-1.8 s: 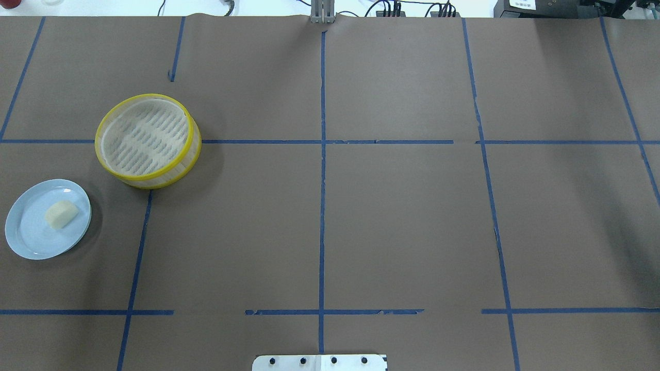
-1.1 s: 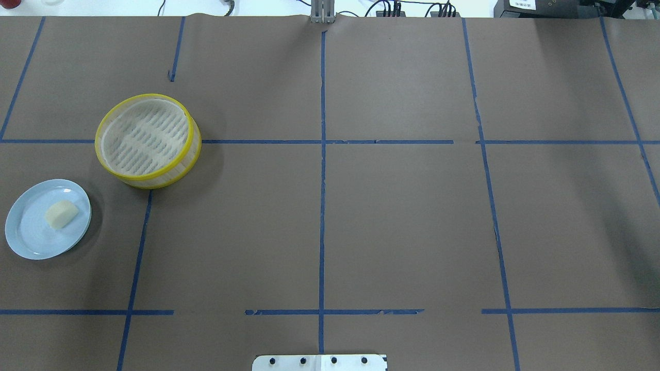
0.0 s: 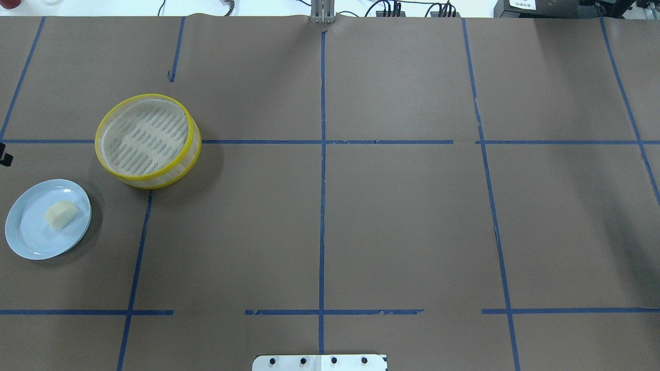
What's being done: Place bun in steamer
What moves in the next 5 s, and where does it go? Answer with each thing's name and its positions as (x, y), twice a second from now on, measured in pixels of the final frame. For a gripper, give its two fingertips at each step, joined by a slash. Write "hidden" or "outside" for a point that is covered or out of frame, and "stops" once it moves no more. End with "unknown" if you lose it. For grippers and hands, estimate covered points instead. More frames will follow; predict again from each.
white bun: (61, 214) (61, 214) (61, 214) (61, 214) (61, 214) (61, 214) (61, 214) (61, 215) (57, 216) (38, 201) (64, 168)
robot's left gripper: outside/(6, 162) (3, 192)/(44, 194) (21, 208)/(60, 209) (31, 205)/(70, 207) (36, 205)/(74, 207) (39, 211)/(77, 214) (47, 214)/(74, 216) (56, 215)/(67, 216) (54, 216)/(63, 216) (35, 205)/(46, 205) (30, 149)/(43, 149)

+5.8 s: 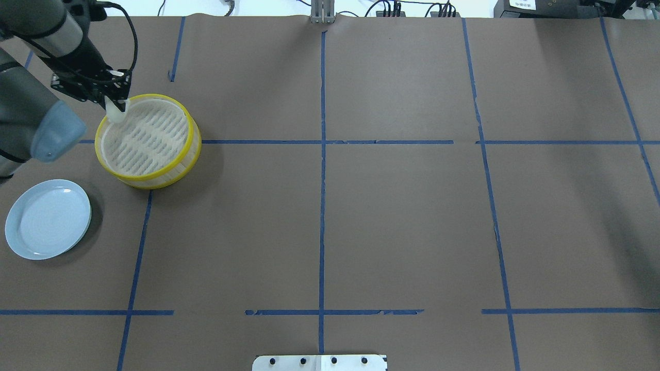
white bun: (117, 109) (127, 123) (137, 137) (145, 146) stops
robot's left gripper: (111, 108)/(122, 108) (142, 129)/(153, 128) (140, 142)/(150, 142) (137, 146)/(153, 145) (125, 143)/(163, 141) (131, 131)/(170, 130) (75, 89)/(120, 88) outside outside outside outside

